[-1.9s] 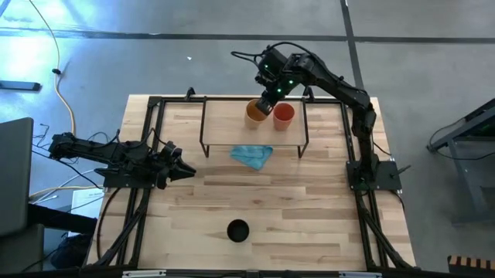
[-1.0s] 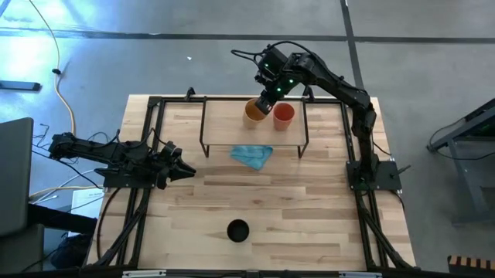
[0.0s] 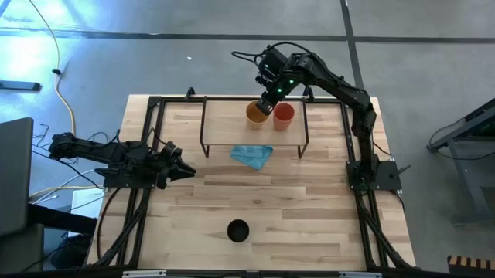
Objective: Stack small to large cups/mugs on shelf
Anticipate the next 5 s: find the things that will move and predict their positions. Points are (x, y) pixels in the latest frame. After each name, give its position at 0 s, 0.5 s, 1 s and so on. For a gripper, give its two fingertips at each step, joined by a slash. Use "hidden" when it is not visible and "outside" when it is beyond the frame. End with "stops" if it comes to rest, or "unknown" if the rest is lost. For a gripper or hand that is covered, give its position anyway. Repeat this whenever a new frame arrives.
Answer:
robot's right gripper: (262, 105)/(262, 104) (259, 106)/(260, 105) (259, 107)/(260, 106) (258, 104)/(259, 104) (256, 102)/(256, 101) stops

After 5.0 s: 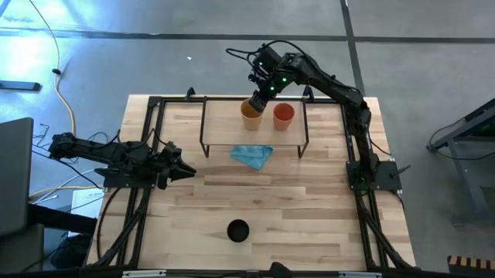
robot's left gripper: (196, 172)/(195, 175) (196, 172)/(195, 175) (196, 172)/(194, 175) (196, 184)/(194, 185) (208, 202)/(206, 204) (219, 206)/(218, 210) (224, 222)/(224, 226) (229, 222)/(229, 226) (231, 221)/(231, 226) (232, 222)/(233, 227) (235, 219)/(235, 224)
robot's right gripper: (252, 103)/(254, 101) (254, 100)/(255, 97) (262, 95)/(263, 93) (275, 110)/(275, 106) (276, 141)/(275, 137) (279, 177)/(276, 172) (286, 196)/(285, 190) (290, 220)/(289, 214) (287, 239)/(286, 233) stops

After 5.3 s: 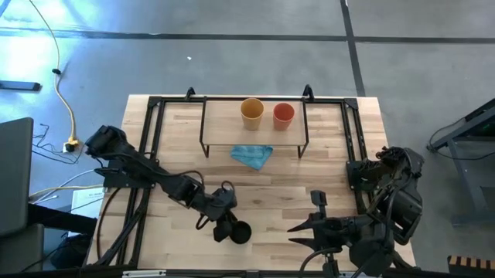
black cup: (240, 232) (239, 233) (237, 236) (234, 221) (232, 194) (229, 164) (225, 142) (222, 130) (220, 120) (220, 113) (222, 113)
robot's left gripper: (238, 221)/(238, 226) (238, 223)/(238, 227) (238, 222)/(238, 222) (232, 210)/(233, 210) (233, 182)/(233, 182) (229, 152)/(229, 152) (222, 128)/(222, 128) (216, 109)/(216, 109) (213, 98)/(213, 98) (218, 100)/(218, 100) (218, 99)/(218, 99)
robot's right gripper: (289, 239)/(288, 233) (289, 239)/(288, 233) (289, 238)/(289, 231) (288, 230)/(288, 224) (294, 225)/(294, 219) (302, 220)/(304, 215) (302, 216)/(304, 211) (300, 211)/(301, 205) (294, 202)/(296, 196) stops

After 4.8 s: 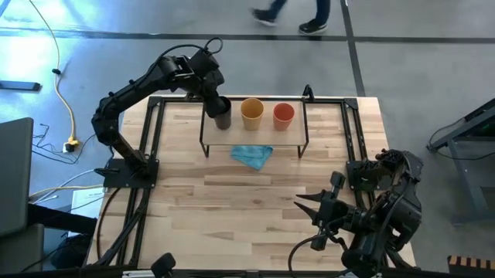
robot's left gripper: (218, 99)/(218, 99) (219, 101)/(219, 101) (220, 101)/(220, 101) (220, 102)/(221, 103) (220, 101)/(221, 103) (218, 101)/(220, 103) (218, 102)/(220, 104) (219, 102)/(220, 104) (209, 93)/(211, 95) (184, 79)/(185, 82) (162, 94)/(162, 98)
robot's right gripper: (294, 202)/(296, 196) (294, 202)/(296, 196) (294, 202)/(296, 196) (294, 202)/(296, 196) (294, 202)/(296, 196) (294, 202)/(296, 197) (294, 202)/(296, 197) (294, 202)/(296, 197) (294, 200)/(295, 195) (302, 177)/(304, 172) (328, 130)/(330, 125)

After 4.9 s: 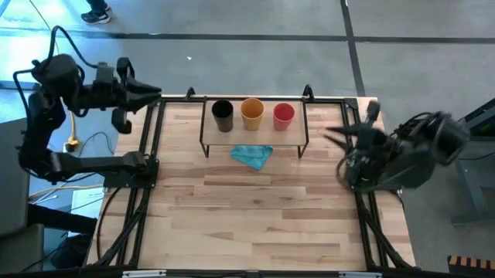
robot's left gripper: (163, 90)/(163, 93) (166, 100)/(165, 104) (174, 97)/(173, 100) (200, 117)/(199, 121) (179, 123)/(179, 127) (162, 126)/(161, 129) (164, 128)/(163, 131) (165, 128)/(165, 131) (167, 129)/(166, 132) (191, 153)/(190, 156) (194, 166)/(193, 168)
robot's right gripper: (322, 138)/(324, 132) (342, 125)/(343, 120) (343, 143)/(344, 138) (339, 156)/(339, 151) (341, 164)/(340, 160) (340, 158)/(339, 154) (337, 151)/(336, 147) stops

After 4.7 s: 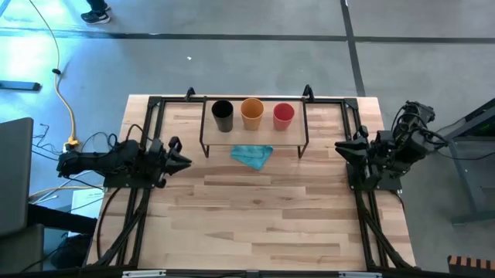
robot's right gripper: (336, 149)/(335, 145) (335, 149)/(335, 146) (328, 152)/(328, 148) (319, 161)/(318, 157) (330, 160)/(328, 156) (321, 156)/(320, 152) (323, 152)/(322, 148) (327, 151)/(326, 149) (323, 153)/(323, 153) (308, 160)/(308, 160) (306, 164)/(306, 164)

